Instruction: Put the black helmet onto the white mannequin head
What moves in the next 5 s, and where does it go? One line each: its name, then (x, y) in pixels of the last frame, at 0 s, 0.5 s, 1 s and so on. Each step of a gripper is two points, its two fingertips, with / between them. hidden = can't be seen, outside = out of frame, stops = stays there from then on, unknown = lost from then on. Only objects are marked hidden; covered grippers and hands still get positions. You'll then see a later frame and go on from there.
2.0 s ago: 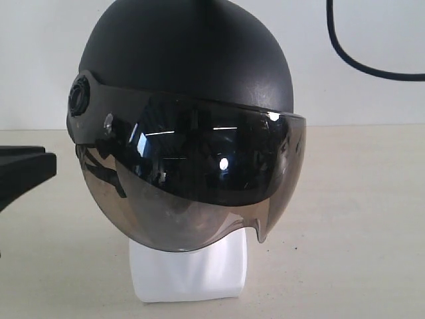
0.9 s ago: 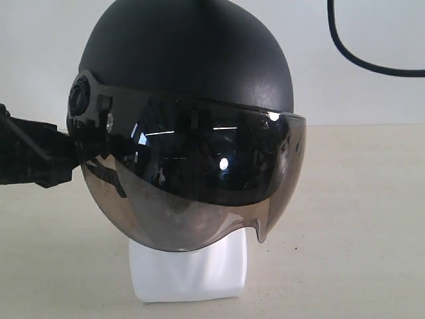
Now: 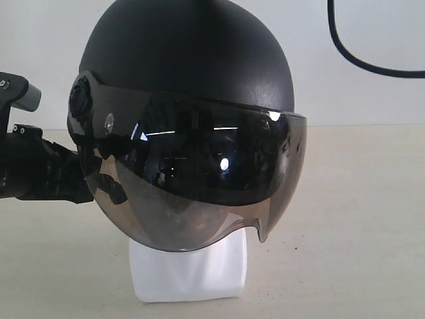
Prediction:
left gripper: (112, 172)/(105, 168) (114, 187)/(110, 184) (117, 198)/(114, 194) (120, 213)/(116, 209) (121, 215)/(117, 211) (119, 215)/(115, 211) (116, 215)/(113, 211) (114, 215)/(111, 211) (114, 204)/(109, 199) (102, 181)/(88, 171) (86, 169)/(60, 156)

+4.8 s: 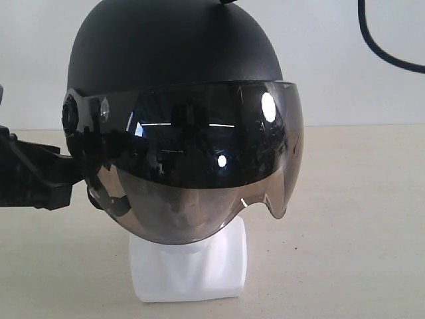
left gripper: (86, 169)/(60, 156) outside outside (35, 39)/(31, 30) (48, 1)/(45, 0) (54, 60)/(50, 48) (59, 84)/(57, 74) (64, 109)/(63, 101) (65, 117)/(64, 111) (61, 115)/(60, 108) (66, 118)/(65, 112)
right gripper: (222, 2)/(220, 0) outside outside outside (388, 72)/(400, 83) (339, 122)/(336, 115) (322, 104)/(320, 96) (305, 86)/(304, 77) (292, 79)/(291, 70) (290, 80)/(288, 71) (288, 81)/(287, 72)

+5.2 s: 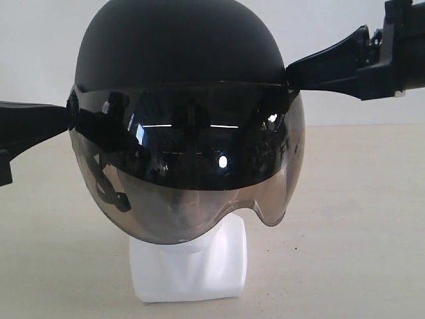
black helmet with tinted visor: (186, 116) (185, 116) (181, 116) (188, 115) (188, 116) (187, 116) (184, 117) (178, 119) stops
left gripper: (69, 120)/(68, 114) (65, 120)/(64, 113) (60, 91)/(59, 84) (71, 99)/(70, 92) (71, 105)/(70, 98) (72, 110)/(71, 104) (61, 110)/(60, 103) (43, 105)/(41, 98) outside outside outside
right gripper: (288, 82)/(286, 73) (288, 84)/(286, 75) (293, 84)/(291, 75) (296, 80)/(294, 72) (296, 80)/(294, 71) (296, 79)/(294, 70) (298, 79)/(296, 70) (302, 79)/(299, 71) outside outside outside

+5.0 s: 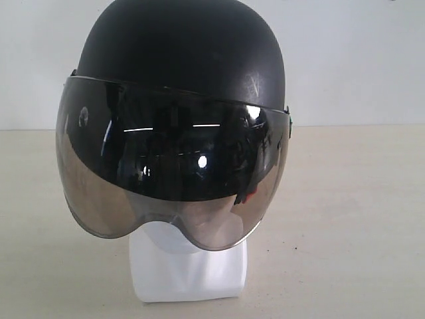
right gripper: outside (181, 32)/(177, 19) (176, 40)/(174, 27) (168, 52)/(166, 39) (152, 69)/(149, 57) (136, 86)/(133, 74) (128, 104)/(125, 92) (135, 127)/(131, 115) (171, 126)/(164, 114) (266, 63)/(262, 57) (335, 94)/(341, 104)

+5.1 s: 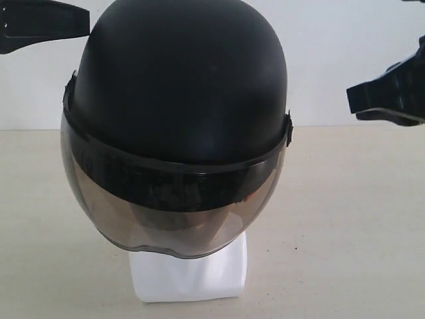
left gripper: (89, 27)/(88, 19) (87, 47)/(86, 39) (85, 64)/(84, 57) (82, 76)/(81, 69) (75, 81)/(75, 73) (64, 79)/(64, 71) outside outside outside outside outside
right gripper: (349, 100)/(357, 113) (313, 112)/(312, 104) (299, 79)/(298, 71) (289, 70)/(288, 62) (284, 65)/(282, 57) (280, 68)/(278, 60) outside outside outside outside outside

